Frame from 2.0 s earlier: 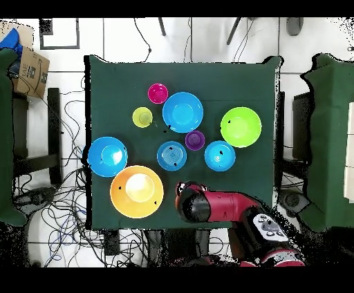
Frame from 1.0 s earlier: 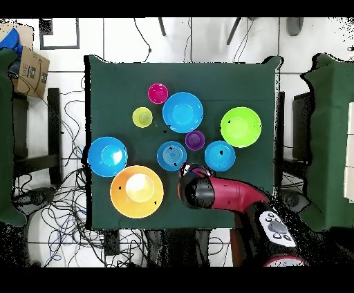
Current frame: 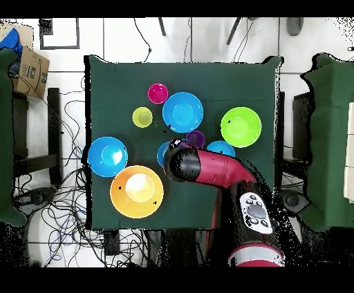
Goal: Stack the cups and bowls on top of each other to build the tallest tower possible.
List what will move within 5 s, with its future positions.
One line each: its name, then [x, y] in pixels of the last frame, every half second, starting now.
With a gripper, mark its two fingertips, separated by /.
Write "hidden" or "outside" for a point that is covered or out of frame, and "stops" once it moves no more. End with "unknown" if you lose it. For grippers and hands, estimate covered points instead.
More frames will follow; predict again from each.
large blue bowl: [183, 112] [183, 112] [183, 112] [183, 112] [183, 112] [186, 112] [188, 113] [190, 114] stops
gripper: [182, 141]/[193, 145] [181, 131]/[192, 136] [190, 115]/[201, 120] [193, 104]/[204, 109] [191, 106]/[201, 111] [187, 114]/[197, 118] [186, 115]/[196, 119] [191, 114]/[200, 119] [195, 109]/[204, 113] [196, 106]/[206, 111] [196, 106]/[206, 111]

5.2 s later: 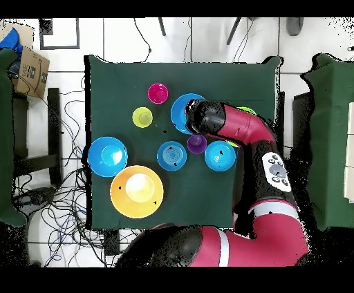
gripper: [196, 107]/[206, 111] [199, 109]/[209, 114] [204, 113]/[213, 117] [205, 117]/[214, 122] [203, 119]/[213, 123] [202, 118]/[212, 122] [199, 119]/[208, 123] [196, 119]/[205, 123] [195, 121]/[205, 124] [198, 119]/[207, 123] [198, 119]/[207, 123]

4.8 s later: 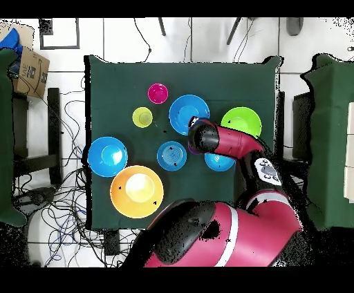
large blue bowl: [189, 115] [189, 115] [188, 115] [187, 113] [186, 114] [184, 119] [184, 123] [185, 129] [186, 134] [186, 134] [183, 131]
purple cup: [197, 145] [197, 145] [197, 145] hidden hidden hidden hidden [195, 160] [198, 167] stops
gripper: [198, 119]/[207, 123] [198, 119]/[208, 123] [199, 119]/[208, 122] [203, 118]/[204, 118] [204, 117]/[204, 117] [202, 122]/[202, 122] [201, 127]/[201, 127] [202, 132]/[202, 132] [204, 139]/[204, 139] [204, 140]/[204, 140] [201, 138]/[201, 138]

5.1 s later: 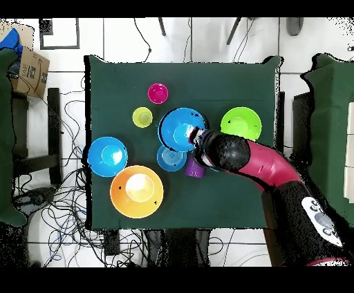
large blue bowl: [183, 130] [182, 129] [188, 134] [204, 145] [216, 153] [217, 158] [213, 160] [210, 164] [210, 165] [212, 161] [218, 159]
gripper: [200, 136]/[200, 136] [198, 134]/[198, 134] [205, 140]/[205, 140] [220, 153]/[220, 153] [232, 160]/[232, 160] [231, 164]/[231, 164] [226, 166]/[226, 166] [225, 168]/[225, 168] [225, 168]/[225, 168] [227, 166]/[227, 166] [233, 165]/[233, 165]

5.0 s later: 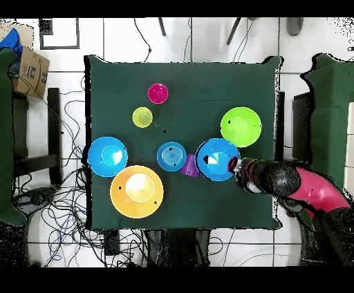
large blue bowl: [218, 159] [224, 154] [227, 152] [226, 153] [226, 152] [226, 151] [226, 148] [222, 148] [216, 151] [210, 156] [209, 159]
gripper: [233, 165]/[233, 165] [241, 160]/[241, 160] [242, 158]/[242, 158] [241, 159]/[241, 159] [242, 158]/[242, 158] [242, 156]/[242, 156] [243, 153]/[243, 153] [239, 151]/[239, 151] [232, 154]/[232, 154] [225, 161]/[225, 161] [224, 163]/[224, 163]

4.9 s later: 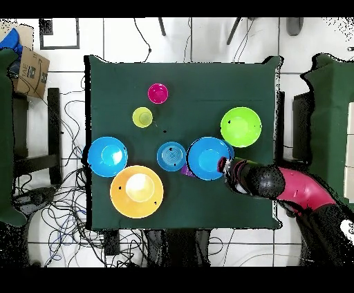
large blue bowl: [209, 159] [210, 159] [214, 160] [219, 161] [220, 161] [220, 160] [220, 160] [220, 161] [218, 159] [216, 157] [216, 156]
gripper: [224, 163]/[224, 163] [225, 163]/[225, 163] [229, 164]/[229, 164] [234, 166]/[234, 166] [233, 167]/[233, 167] [234, 166]/[234, 166] [234, 166]/[234, 166] [234, 166]/[234, 166] [232, 163]/[232, 163] [231, 160]/[231, 160] [231, 159]/[231, 159]

